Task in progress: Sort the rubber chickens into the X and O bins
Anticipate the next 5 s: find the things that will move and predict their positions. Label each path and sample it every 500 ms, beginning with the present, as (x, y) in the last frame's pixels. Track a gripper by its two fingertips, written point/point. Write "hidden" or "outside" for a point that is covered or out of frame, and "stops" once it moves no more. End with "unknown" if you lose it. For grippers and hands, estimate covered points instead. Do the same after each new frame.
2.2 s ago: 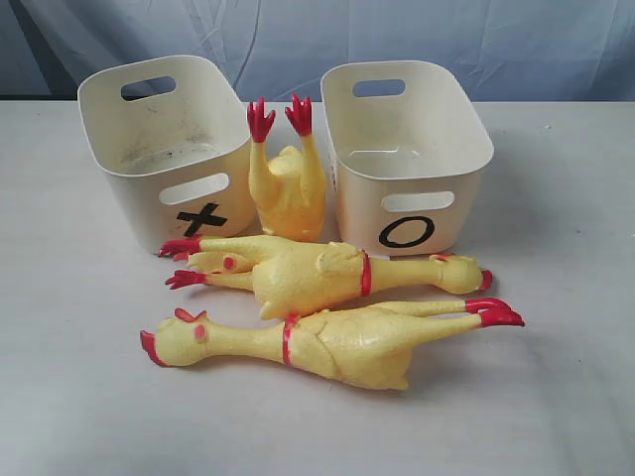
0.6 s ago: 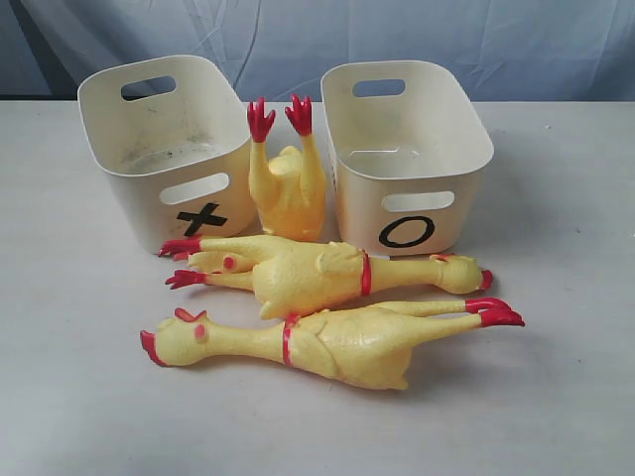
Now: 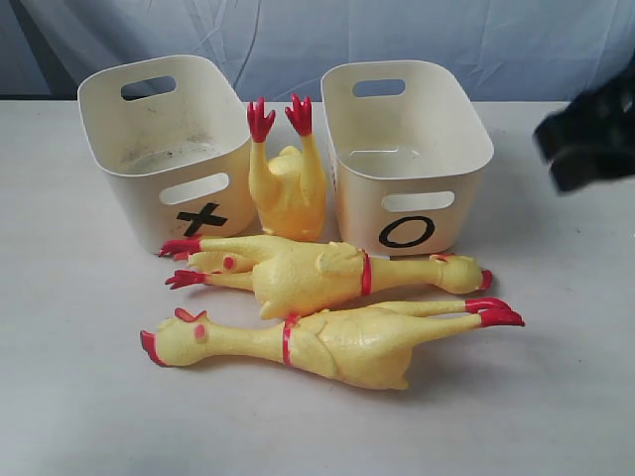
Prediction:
whole rubber chicken: (332, 343) (332, 343) (332, 343) (333, 342) (338, 342) (319, 343) (165, 262) hidden hidden hidden (464, 20)
robot's right gripper: (563, 172)/(629, 154) (381, 312)/(412, 275) (409, 305)/(434, 262) (445, 353)/(460, 308) (452, 353)/(457, 336) (432, 430)/(437, 414) (252, 433)/(259, 407) outside outside (455, 22)/(471, 12) (502, 71)/(520, 62)

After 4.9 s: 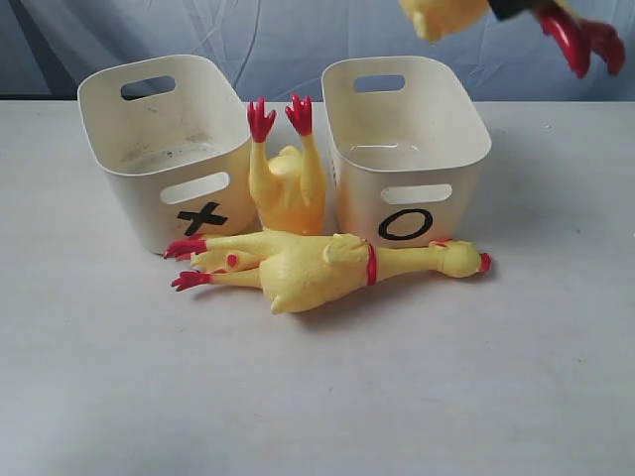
whole rubber chicken: (461, 0) (472, 98) (467, 142) (460, 114) (435, 91) (403, 99) (409, 111) stops
robot's right gripper: (498, 13)/(516, 4) (522, 180)/(537, 169) (512, 178)/(526, 167) (506, 147)/(520, 136) (480, 103)/(496, 93) (413, 122)/(427, 116) (418, 133)/(462, 109) (345, 224)/(376, 191) (275, 307)/(297, 270) (256, 262)/(278, 225) (250, 252)/(273, 216)

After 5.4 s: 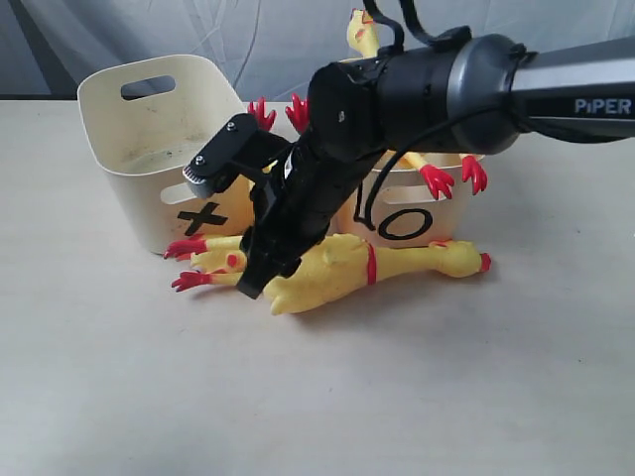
whole rubber chicken: (323, 267) (323, 267) (323, 267) (323, 267) (323, 269) (328, 279) (293, 337) (317, 0) (397, 0) (435, 29) (421, 75)
robot's right gripper: (255, 272)/(276, 237) (256, 268)/(272, 242) (271, 264)/(271, 264) (253, 267)/(280, 226) (241, 265)/(270, 228) (256, 291)/(277, 263) (205, 345)/(231, 319) outside outside outside (350, 22)/(376, 10)

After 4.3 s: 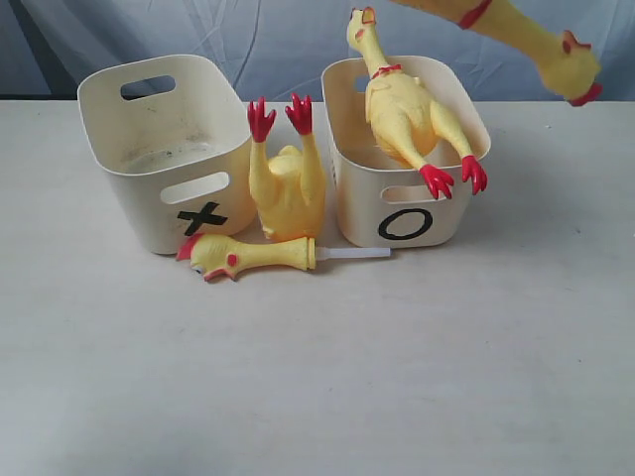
whole rubber chicken: (444, 0) (422, 71) (419, 80) (417, 89) (418, 95) (417, 98) (410, 102) (405, 107) stops
robot's right gripper: outside (353, 11)/outside (344, 31)/(377, 18) (337, 53)/(384, 35) (326, 79)/(376, 59) (322, 90)/(385, 61) (294, 89)/(361, 60) (312, 81)/(382, 44) (238, 173)/(303, 137) (233, 177)/(300, 151) (225, 173)/(292, 154)

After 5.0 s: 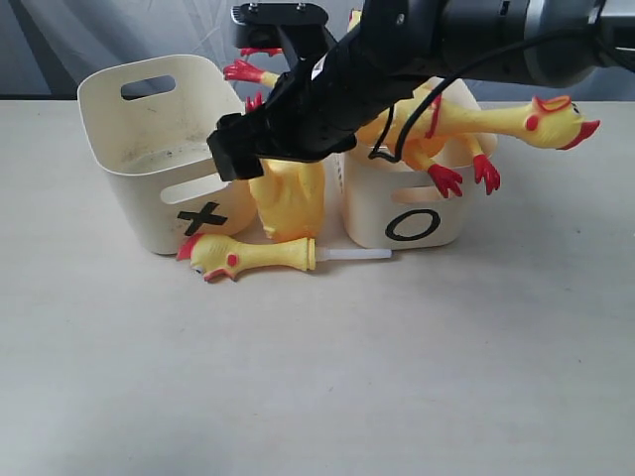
rubber chicken head with white tube: (263, 256) (263, 256) (263, 256) (263, 256) (263, 256) (263, 256) (263, 256) (263, 256) (244, 276) (196, 327) (111, 293)
robot's right gripper: (225, 173)/(292, 154) (207, 149)/(278, 140) (195, 184)/(254, 175) (203, 209)/(260, 193) (245, 234)/(300, 200) (250, 283)/(281, 230) (266, 294)/(278, 237) (270, 287)/(281, 243) (278, 271)/(282, 257) (267, 333)/(269, 320) (144, 329)/(150, 313)

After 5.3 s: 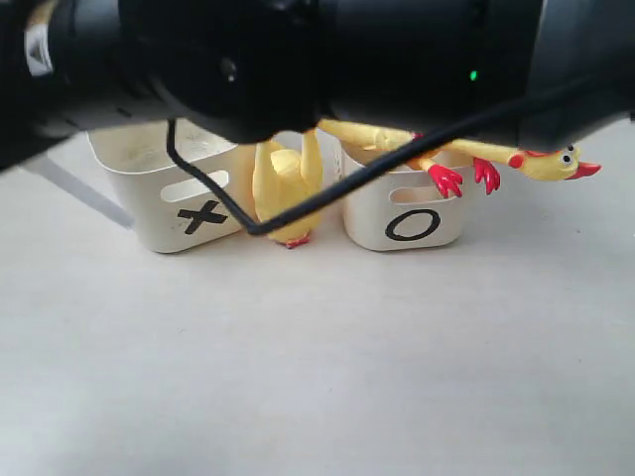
rubber chicken head with white tube: (0, 134) (89, 0) (133, 67) (176, 133) (185, 147) stops
headless rubber chicken body: (287, 181) (287, 181) (287, 181) (287, 181) (287, 181) (287, 181) (286, 182) (286, 183) (285, 183) (288, 212) (292, 249)
robot's right gripper: outside outside outside outside (103, 16)/(165, 2) (198, 158)/(246, 142) (245, 176)/(290, 163) (240, 149)/(285, 139) (234, 170)/(277, 162) (258, 169)/(275, 166) (271, 213)/(288, 208)

